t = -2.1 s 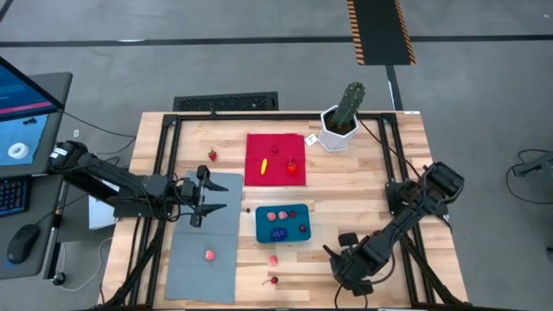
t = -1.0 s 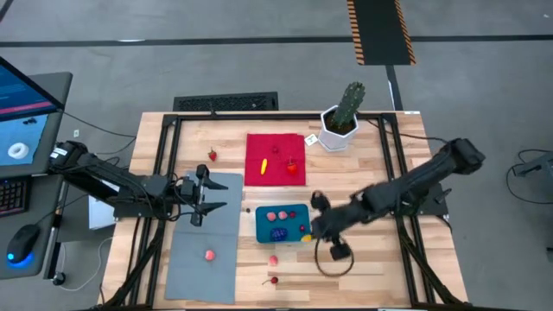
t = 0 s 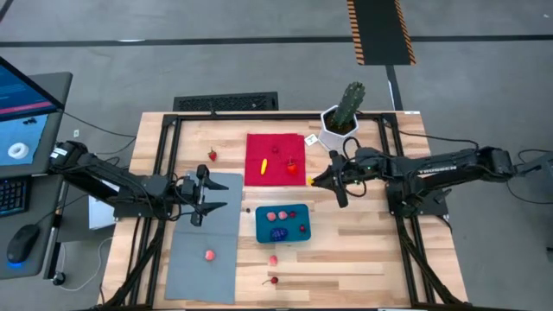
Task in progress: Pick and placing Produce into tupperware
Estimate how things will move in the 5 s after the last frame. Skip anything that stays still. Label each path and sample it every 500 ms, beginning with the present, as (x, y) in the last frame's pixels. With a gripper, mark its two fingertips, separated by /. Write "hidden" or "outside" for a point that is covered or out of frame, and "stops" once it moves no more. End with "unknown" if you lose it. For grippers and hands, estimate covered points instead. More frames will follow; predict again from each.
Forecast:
yellow toy banana: (310, 181) (313, 165) (314, 159) (311, 168) (314, 198) (307, 194) (291, 202) (288, 216) (293, 211) (285, 222) (283, 225)
robot's right gripper: (311, 184)/(311, 181) (313, 167)/(314, 166) (314, 160)/(315, 160) (312, 172)/(312, 170) (314, 199)/(313, 196) (307, 197)/(306, 194) (290, 205)/(290, 204) (291, 218)/(291, 215) (295, 211)/(296, 209) (290, 217)/(292, 210) (288, 182)/(292, 175)

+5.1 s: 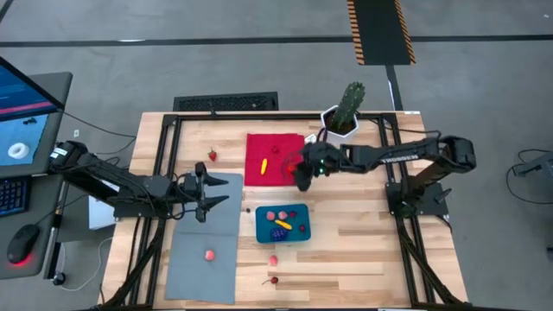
robot's right gripper: (291, 173)/(295, 167) (291, 158)/(295, 156) (282, 162)/(286, 160) (285, 158)/(289, 156) (291, 156)/(296, 154) (288, 159)/(292, 157) (288, 160)/(292, 158) (289, 159)/(293, 158) (288, 159)/(292, 159) (288, 157)/(292, 158) (288, 163)/(292, 163)

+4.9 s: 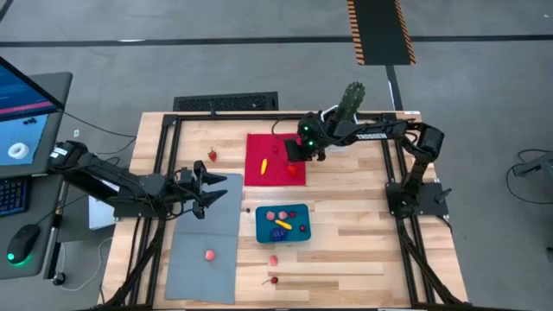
large red toy strawberry: (292, 168) (291, 173) (292, 175) (292, 175) (297, 181) (303, 188) (308, 194) (340, 211) (351, 215) hidden hidden
robot's right gripper: (288, 160)/(292, 161) (284, 171)/(288, 170) (286, 171)/(287, 171) (284, 169)/(284, 169) (285, 174)/(289, 172) (284, 176)/(292, 172) (290, 179)/(292, 177) (307, 176)/(307, 176) (330, 204)/(331, 200) (350, 217)/(358, 206) (348, 221)/(358, 213)

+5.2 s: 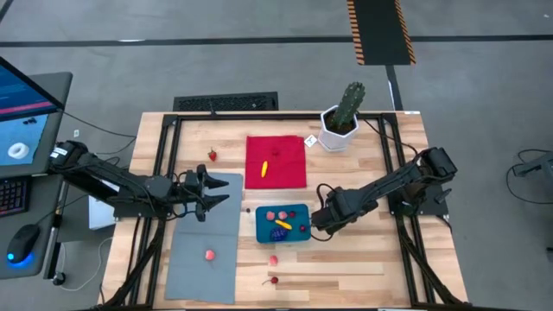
large red toy strawberry: hidden hidden hidden hidden hidden hidden hidden hidden (310, 206) (301, 211) (290, 203)
robot's left gripper: (229, 184)/(229, 195) (229, 185)/(229, 197) (229, 185)/(229, 197) (229, 185)/(229, 197) (229, 185)/(229, 197) (229, 185)/(229, 197) (229, 185)/(229, 197) (229, 185)/(229, 197) (227, 176)/(229, 187) (221, 163)/(227, 173) (221, 162)/(226, 172)
robot's right gripper: (345, 219)/(356, 213) (352, 220)/(358, 215) (351, 217)/(351, 216) (350, 222)/(355, 215) (351, 220)/(353, 211) (348, 215)/(349, 212) (345, 210)/(345, 210) (326, 193)/(326, 193) (315, 204)/(315, 204) (307, 200)/(307, 200) (295, 204)/(295, 204)

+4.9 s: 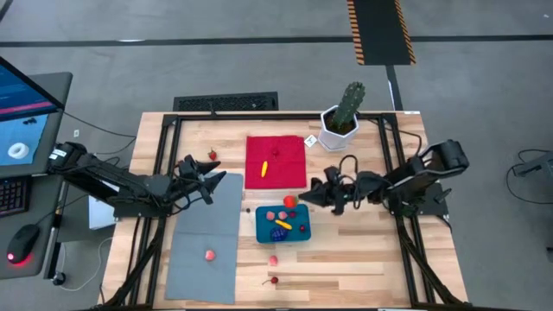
large red toy strawberry: (290, 201) (290, 209) (290, 216) (290, 222) stops
robot's left gripper: (221, 163)/(226, 172) (219, 159)/(225, 169) (220, 160)/(225, 170) (219, 159)/(225, 168) (218, 156)/(224, 165) (218, 156)/(224, 165) (218, 156)/(224, 165) (221, 159)/(226, 169) (222, 161)/(226, 170) (223, 163)/(227, 172) (231, 187)/(232, 194)
robot's right gripper: (299, 198)/(299, 198) (287, 216)/(287, 215) (289, 212)/(289, 211) (284, 210)/(284, 205) (277, 172)/(280, 169) (284, 157)/(287, 155) (280, 172)/(282, 168) (304, 189)/(304, 184) (326, 209)/(325, 204) (327, 214)/(326, 209) (325, 218)/(324, 213)

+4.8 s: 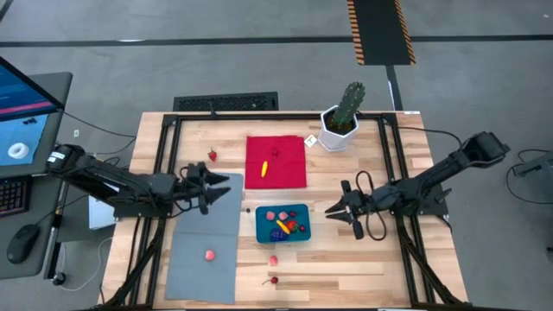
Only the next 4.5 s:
robot's left gripper: (230, 178)/(231, 188) (229, 199)/(229, 206) (231, 233)/(231, 243) (223, 256)/(227, 267) (208, 253)/(214, 263) (204, 251)/(209, 261) (205, 249)/(210, 259) stops

